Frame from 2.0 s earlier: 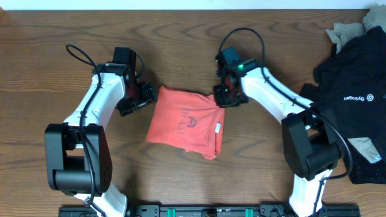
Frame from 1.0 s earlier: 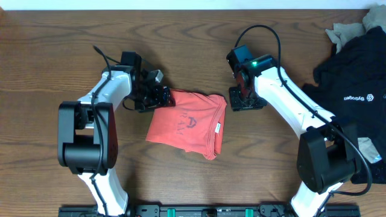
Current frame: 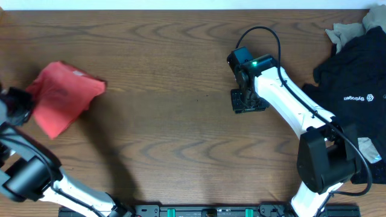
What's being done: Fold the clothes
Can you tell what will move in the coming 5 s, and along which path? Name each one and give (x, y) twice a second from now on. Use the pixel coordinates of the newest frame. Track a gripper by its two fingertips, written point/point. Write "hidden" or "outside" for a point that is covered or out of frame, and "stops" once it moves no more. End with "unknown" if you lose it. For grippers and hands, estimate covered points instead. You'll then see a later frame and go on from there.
red folded t-shirt: (62, 96) (54, 105) (52, 106) (50, 106) (52, 105) (49, 107) (43, 104) (36, 105) stops
robot's left gripper: (32, 106)/(33, 103) (15, 128)/(21, 103) (79, 91)/(82, 88) (78, 101)/(81, 98) (62, 96)/(68, 91) (86, 106)/(91, 102) (74, 98)/(79, 94) (72, 88)/(84, 80) (128, 103)/(147, 99) (126, 129)/(146, 125) (106, 115)/(139, 112)
robot's right gripper: (240, 111)/(252, 109) (240, 111)/(253, 110) (240, 110)/(252, 109) (240, 112)/(253, 110) (239, 111)/(252, 110) (239, 111)/(252, 110) (239, 113)/(253, 111) (237, 109)/(258, 109) (256, 97)/(283, 104) (270, 101)/(298, 109) (285, 115)/(316, 121)

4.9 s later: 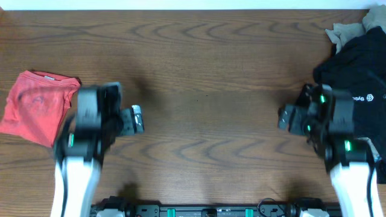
robot's left gripper: (111, 117)/(141, 114) (93, 119)/(129, 117) (94, 120)/(129, 118) (94, 120)/(130, 118) (94, 120)/(130, 118) (94, 120)/(130, 118) (94, 120)/(130, 118) (94, 128)/(129, 125) (104, 125)/(135, 124) stops
robot's right gripper: (281, 111)/(311, 116) (288, 133)/(320, 139) (287, 136)/(319, 142) (282, 132)/(315, 131) (277, 122)/(310, 119) stops

